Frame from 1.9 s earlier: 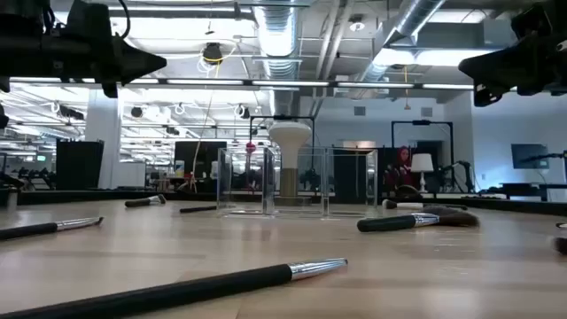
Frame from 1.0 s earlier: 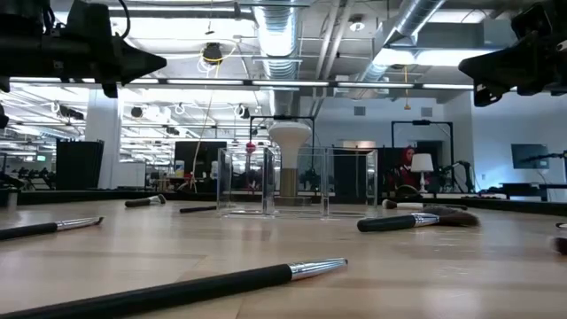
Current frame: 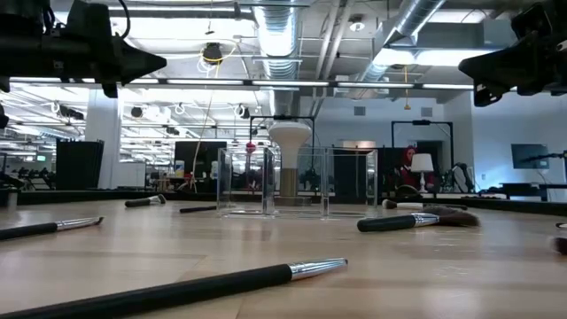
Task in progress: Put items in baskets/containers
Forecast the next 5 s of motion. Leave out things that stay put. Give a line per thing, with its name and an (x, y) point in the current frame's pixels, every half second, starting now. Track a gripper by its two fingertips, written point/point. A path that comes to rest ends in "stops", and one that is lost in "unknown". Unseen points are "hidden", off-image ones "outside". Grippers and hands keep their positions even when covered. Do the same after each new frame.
robot's left gripper: (166, 61)/(166, 61) (166, 62)/(166, 61) (166, 61)/(166, 61) (164, 49)/(164, 49) (158, 22)/(158, 22) (180, 15)/(177, 8) (184, 11)/outside stops
robot's right gripper: (459, 67)/(459, 67) (459, 67)/(459, 67) (457, 65)/(457, 65) (447, 46)/(447, 46) (418, 104)/(420, 105) (403, 169)/(404, 169) (403, 203)/(405, 200) (409, 212)/(410, 209) (411, 205)/(411, 204) (392, 164)/(392, 164) (434, 205)/(434, 203)

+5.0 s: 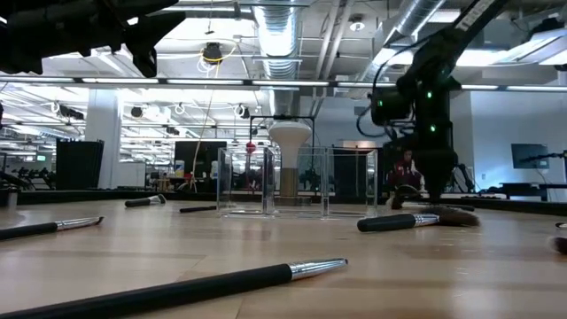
round-headed makeup brush: (431, 206) (437, 207) (428, 192) (398, 153) (356, 74) (310, 37) (303, 55) (322, 74) (348, 91) (358, 102) (350, 129)
robot's left gripper: (184, 12)/outside (184, 16)/(178, 3) (184, 16)/(178, 3) (184, 16)/(177, 3) (184, 16)/(177, 2) (184, 14)/(177, 0) (184, 15)/(177, 1) (195, 38)/(189, 22) (196, 40)/(190, 23) (196, 42)/(192, 27) (195, 54)/(191, 39)
robot's right gripper: (434, 205)/(434, 203) (441, 209)/(440, 207) (444, 216)/(443, 215) (408, 185)/(409, 185) (351, 71)/(352, 73) (307, 34)/(307, 38) (300, 53)/(300, 57) (324, 68)/(324, 71) (345, 83)/(344, 87) (357, 101)/(356, 103) (346, 130)/(346, 133)

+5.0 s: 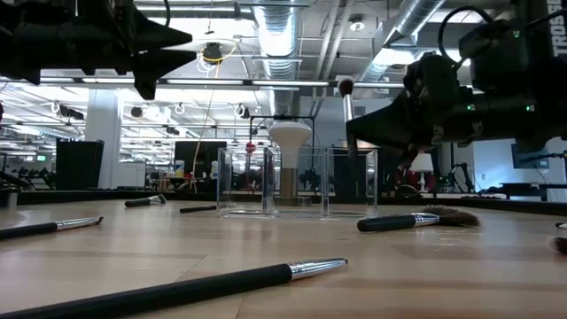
round-headed makeup brush: (350, 129) (349, 148) (350, 154) (351, 160) (355, 168) stops
robot's left gripper: (195, 54)/(191, 39) (192, 93)/(193, 83) (194, 93)/(195, 86) (194, 93)/(195, 87) (193, 95)/(195, 89) (192, 101)/(193, 94) (194, 94)/(194, 85) (187, 110)/(188, 100) (182, 156)/(185, 149) (193, 95)/(191, 82) (180, 53)/(175, 34)
robot's right gripper: (346, 130)/(346, 133) (346, 134)/(346, 138) (345, 133)/(345, 138) (345, 128)/(345, 137) (358, 81)/(356, 98) (372, 102)/(374, 112) (375, 87)/(377, 93) (409, 68)/(410, 74) (475, 99)/(470, 102) (551, 128)/(535, 131) outside

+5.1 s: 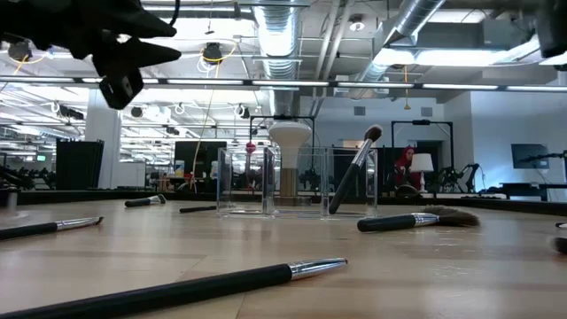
thin black makeup brush: (563, 225) (563, 225) (563, 225) (563, 225) (562, 225) (559, 212) (544, 154) (530, 96) (514, 47) (492, 40) hidden
robot's left gripper: (176, 52)/(172, 33) (144, 34)/(138, 14) (146, 15)/outside (150, 18)/outside (150, 17)/outside (150, 17)/outside (150, 17)/outside outside outside outside outside
robot's right gripper: outside outside outside outside outside outside outside (541, 95)/(541, 95) (491, 3)/(491, 3) (457, 5)/(457, 5) outside

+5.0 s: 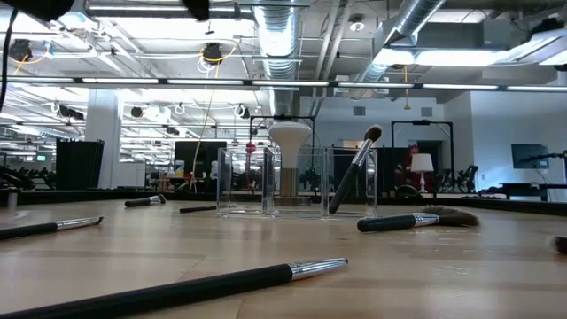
thin black makeup brush: hidden hidden (344, 5) (338, 8) (337, 8) (335, 6) (336, 7) (335, 9) (315, 33) (286, 68) (256, 103)
robot's left gripper: outside outside outside outside outside outside outside outside (329, 23)/(330, 22) (251, 79)/(251, 78) (262, 98)/(262, 97)

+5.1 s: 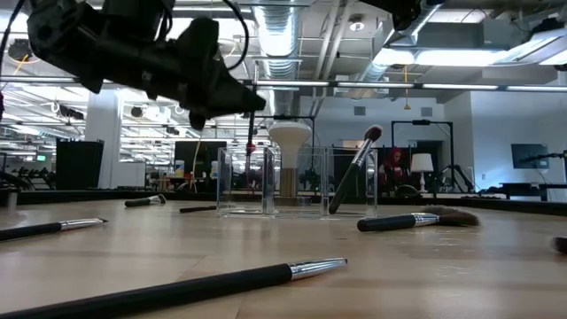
thin black makeup brush: (252, 108) (259, 161) (261, 172) stops
robot's left gripper: (264, 106)/(264, 104) (264, 110)/(266, 104) (229, 83)/(232, 76) (223, 63)/(226, 56) (209, 95)/(213, 92) (216, 106)/(218, 104) (231, 70)/(234, 72) (248, 35)/(253, 34) (229, 117)/(235, 117) (212, 161)/(221, 157) (215, 188)/(224, 187)
robot's right gripper: outside outside (353, 1)/(347, 13) (356, 76)/(354, 82) (388, 91)/(385, 102) (401, 76)/(399, 88) (379, 94)/(379, 99) (367, 80)/(368, 80) (395, 92)/(395, 92) (397, 117)/(397, 116) (393, 112)/(394, 112)

